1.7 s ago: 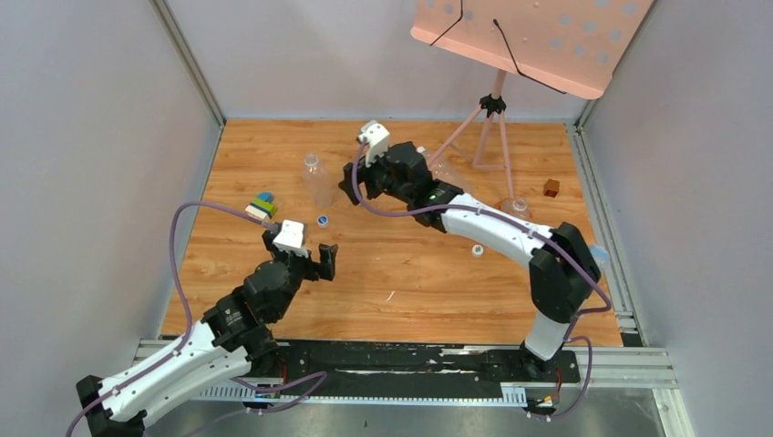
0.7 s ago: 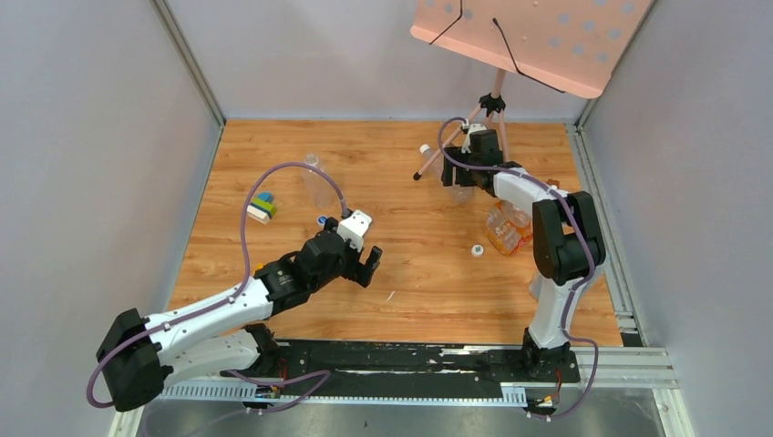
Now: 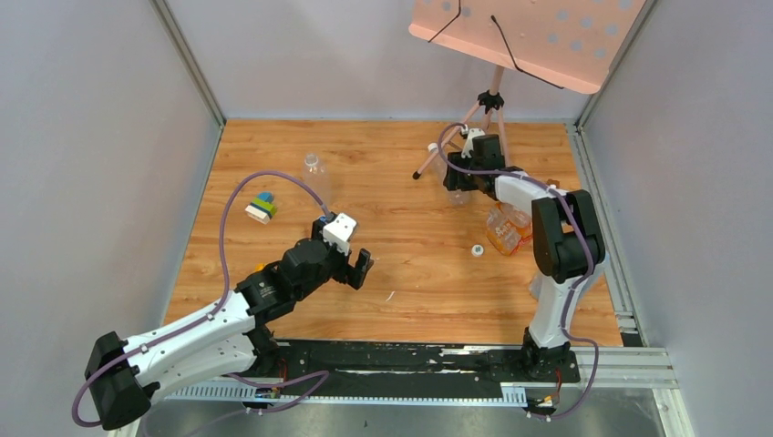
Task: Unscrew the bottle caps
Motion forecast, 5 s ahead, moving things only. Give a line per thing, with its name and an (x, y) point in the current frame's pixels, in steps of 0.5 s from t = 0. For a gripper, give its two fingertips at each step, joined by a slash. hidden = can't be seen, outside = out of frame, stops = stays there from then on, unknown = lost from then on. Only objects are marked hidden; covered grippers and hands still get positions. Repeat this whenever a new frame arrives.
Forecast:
clear plastic bottle with white and blue cap: (449, 176) (423, 218) (397, 259) (373, 275) (373, 274) (374, 272) (370, 273) (377, 276) (384, 280) (385, 284) (381, 285)
robot's left gripper: (343, 241)/(372, 260) (340, 240)/(371, 257) (347, 243)/(377, 259) (352, 257)/(380, 272) (345, 279)/(373, 283) (354, 277)/(382, 280) (357, 280)/(380, 283) (370, 270)/(385, 281) (375, 280)/(385, 297) (378, 284)/(386, 301) (381, 270)/(397, 292)
robot's right gripper: (446, 183)/(461, 182) (430, 216)/(442, 217) (396, 267)/(409, 267) (386, 271)/(401, 271) (387, 272)/(398, 272) (387, 277)/(394, 277) (399, 264)/(409, 264) (405, 245)/(423, 245) (408, 243)/(419, 242) (410, 247)/(414, 247) (408, 250)/(412, 250)

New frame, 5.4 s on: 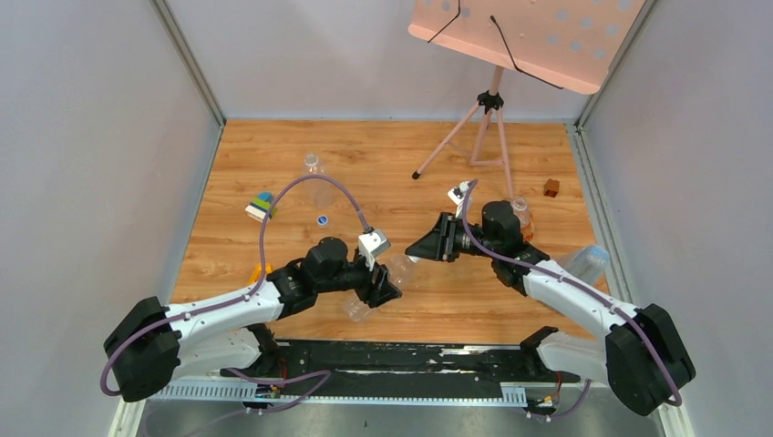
clear plastic bottle with white and blue cap: (378, 289) (372, 280) (366, 283) (365, 285) (364, 284) (365, 284) (368, 286) (365, 277) (363, 278) (363, 280) (366, 287)
robot's left gripper: (390, 276)/(401, 292) (383, 267)/(393, 287) (379, 270)/(387, 292) (375, 272)/(383, 294) (374, 271)/(382, 293) (373, 276)/(381, 298) (380, 280)/(385, 303) (375, 266)/(383, 287) (372, 267)/(381, 288) (373, 269)/(381, 290) (380, 279)/(385, 301)
robot's right gripper: (406, 251)/(410, 251) (406, 253)/(417, 253) (409, 259)/(415, 259) (404, 261)/(408, 262) (401, 262)/(406, 263) (394, 271)/(398, 265) (401, 279)/(401, 267) (400, 266)/(412, 254) (395, 260)/(407, 256) (395, 260)/(402, 258) (406, 273)/(408, 264)

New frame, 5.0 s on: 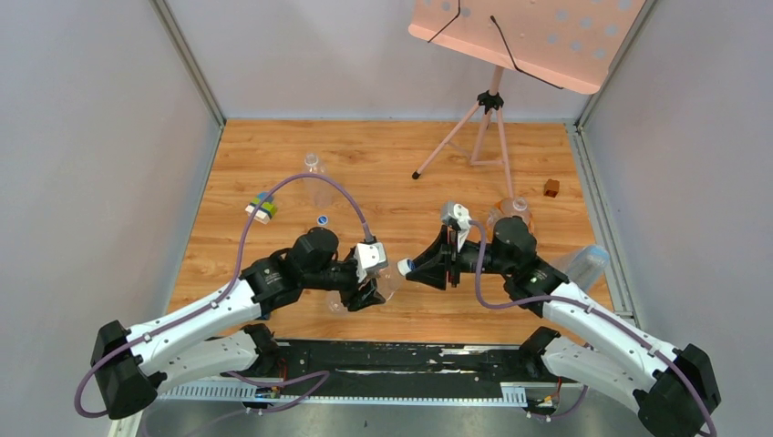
clear plastic bottle with white and blue cap: (366, 287) (376, 273) (382, 262) (385, 258) (390, 265) (389, 266) (377, 255) (378, 256) (379, 256) (386, 265) (387, 271)
robot's left gripper: (380, 279)/(385, 301) (387, 263)/(396, 281) (393, 251)/(406, 266) (392, 247)/(406, 260) (406, 256)/(414, 270) (403, 252)/(409, 268) (383, 244)/(398, 256) (384, 244)/(400, 256) (385, 243)/(401, 255) (396, 251)/(406, 265) (406, 265)/(408, 282)
robot's right gripper: (406, 274)/(408, 264) (402, 250)/(416, 240) (394, 215)/(408, 214) (390, 207)/(398, 207) (398, 218)/(400, 214) (411, 223)/(410, 211) (399, 204)/(413, 202) (389, 207)/(401, 208) (389, 205)/(396, 206) (396, 215)/(399, 213) (404, 234)/(400, 226)

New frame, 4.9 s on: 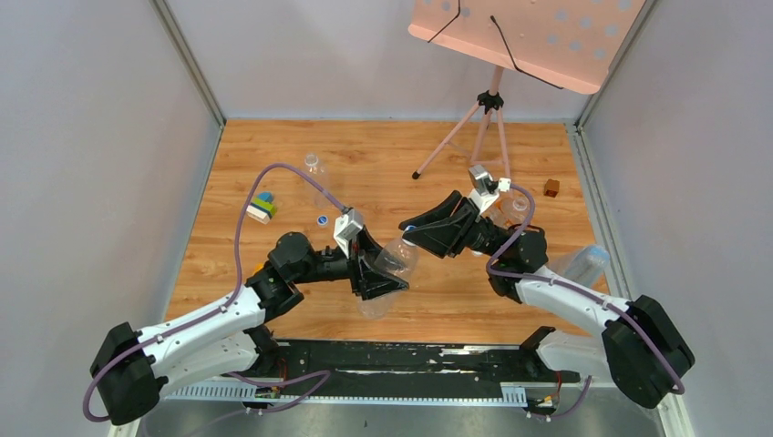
clear plastic bottle with white and blue cap: (389, 274) (376, 252) (366, 262) (364, 269) (362, 270) (361, 271) (362, 272) (364, 272) (369, 271) (380, 269) (382, 264)
robot's left gripper: (405, 263)/(408, 280) (389, 242)/(397, 259) (377, 249)/(388, 269) (377, 260)/(383, 283) (374, 260)/(379, 283) (372, 262)/(377, 285) (375, 263)/(379, 287) (376, 270)/(379, 293) (383, 262)/(392, 282) (391, 258)/(403, 275) (392, 255)/(405, 270)
robot's right gripper: (403, 232)/(400, 224) (424, 224)/(425, 205) (409, 223)/(426, 218) (402, 249)/(416, 244) (403, 256)/(412, 253) (403, 262)/(407, 261) (408, 268)/(411, 264) (404, 277)/(406, 267) (400, 247)/(415, 234) (394, 231)/(406, 229) (392, 218)/(400, 218)

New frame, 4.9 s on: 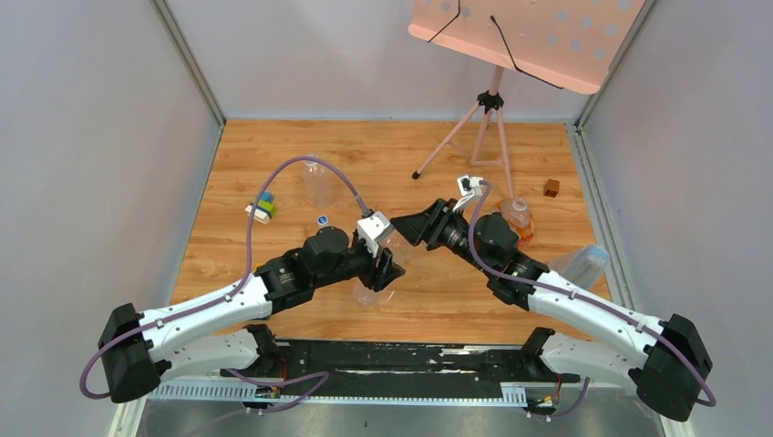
clear plastic bottle with white and blue cap: (382, 264) (384, 264) (391, 272) (380, 251) (378, 245) (379, 246) (383, 249) (389, 251) (390, 243) (390, 236) (388, 241)
robot's left gripper: (392, 255)/(405, 271) (394, 254)/(407, 268) (408, 260)/(412, 277) (393, 239)/(402, 253) (387, 237)/(404, 249) (383, 233)/(401, 243) (384, 234)/(402, 245) (401, 246)/(410, 258) (413, 259)/(409, 274) (406, 230)/(410, 246) (391, 233)/(409, 245)
robot's right gripper: (392, 219)/(401, 219) (388, 218)/(394, 216) (391, 231)/(388, 223) (399, 219)/(402, 206) (386, 200)/(398, 198) (382, 195)/(390, 195) (386, 198)/(392, 198) (394, 207)/(396, 204) (402, 223)/(397, 216) (419, 221)/(418, 202) (400, 199)/(414, 197)

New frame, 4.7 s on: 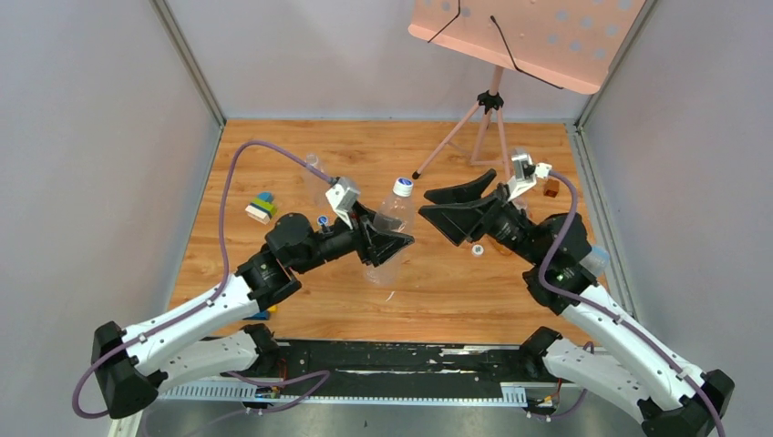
clear plastic bottle with white and blue cap: (390, 233) (387, 246) (384, 247) (386, 265) (389, 266) (385, 242) (369, 256) (356, 268) (357, 269) (359, 275) (357, 283)
robot's left gripper: (402, 223)/(413, 237) (391, 234)/(410, 247) (386, 233)/(406, 245) (395, 251)/(406, 265) (411, 263)/(408, 277) (402, 231)/(405, 245) (377, 257)/(385, 277) (369, 256)/(374, 279) (370, 256)/(374, 279) (373, 266)/(375, 290) (372, 281)/(372, 304)
robot's right gripper: (419, 206)/(423, 192) (395, 196)/(410, 195) (393, 196)/(401, 196) (398, 216)/(401, 214) (405, 230)/(402, 222) (421, 233)/(422, 207) (411, 228)/(425, 220) (404, 258)/(412, 254) (403, 256)/(407, 255) (407, 271)/(408, 264) (403, 283)/(404, 273)

